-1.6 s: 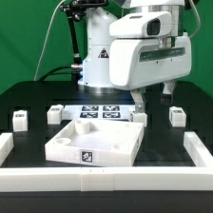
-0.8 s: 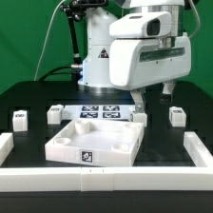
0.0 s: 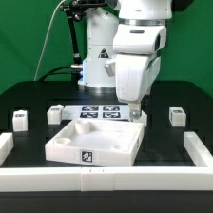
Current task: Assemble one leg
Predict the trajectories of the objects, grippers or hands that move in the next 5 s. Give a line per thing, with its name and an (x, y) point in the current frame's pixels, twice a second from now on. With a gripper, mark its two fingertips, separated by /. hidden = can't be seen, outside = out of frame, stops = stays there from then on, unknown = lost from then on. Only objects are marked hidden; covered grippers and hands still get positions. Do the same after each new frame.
white square tabletop: (98, 141) (98, 141) (98, 141) (98, 141) (97, 141) (97, 142) (97, 144) (99, 145) (112, 149) (132, 152) (148, 153)
gripper: (136, 116)/(143, 104) (122, 122)/(126, 111) (107, 130)/(113, 117) (108, 136)/(113, 123) (108, 137)/(114, 125) (111, 131)/(111, 130) (111, 131)/(111, 130) (107, 132)/(107, 131) (109, 134)/(109, 133) (135, 138)/(135, 136) (148, 139)/(147, 138)

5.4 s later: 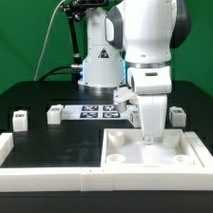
gripper: (148, 141)/(146, 136) (148, 145)/(145, 133) (149, 143)/(146, 130) (155, 118)/(154, 108) (151, 119)/(157, 110) (150, 114)/(175, 109) (166, 111)/(194, 109) (163, 110)/(190, 109) (162, 109)/(189, 109) (161, 112)/(187, 111) (159, 115)/(184, 115)

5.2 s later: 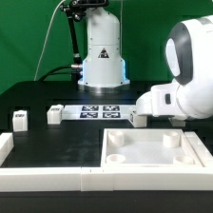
white table leg: (177, 116) (174, 116) (171, 116) (172, 104) (173, 92) (176, 89) (179, 89) (181, 94) (183, 102) (191, 113) (197, 122)
gripper: (158, 115)/(182, 114) (163, 115)/(177, 114) (164, 115)/(175, 114) (162, 95)/(174, 95) (166, 90)/(178, 90) (167, 89)/(179, 88) (170, 90)/(183, 89) (170, 95)/(182, 93) (172, 102)/(185, 100) (176, 111)/(190, 108) (187, 125)/(201, 122)

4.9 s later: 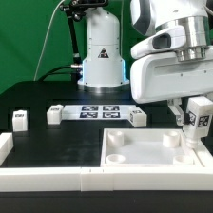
white table leg: (197, 121) (195, 127) (190, 130) (188, 134) (188, 137) (187, 139) stops
gripper: (187, 124)/(201, 121) (184, 130)/(198, 127) (178, 131)/(192, 128) (176, 136)/(191, 133) (178, 142)/(193, 139) (176, 144)/(195, 140) (169, 145)/(201, 139) (169, 133)/(202, 128) (165, 137)/(197, 131) (170, 134)/(203, 126) (178, 132)/(196, 128)

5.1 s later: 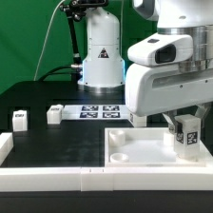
gripper: (179, 132)/(194, 128) (178, 131)/(196, 130) (180, 130)/(197, 132) (181, 130)/(196, 133) (174, 129)/outside (175, 135)/(211, 131) (177, 138)/(207, 129) (184, 136)/(198, 132) (180, 134)/(197, 133) (179, 133)/(196, 136) (182, 132)/(196, 137)

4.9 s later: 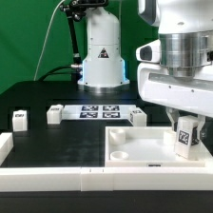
gripper: (182, 132)/(196, 137) (174, 131)/(207, 138) (173, 134)/outside (170, 137)/(207, 132) (180, 136)/(196, 134) (179, 136)/(196, 134) (177, 135)/(195, 137) (178, 134)/(192, 138) (177, 133)/(194, 139) (169, 132)/(205, 138) (169, 135)/(210, 134)

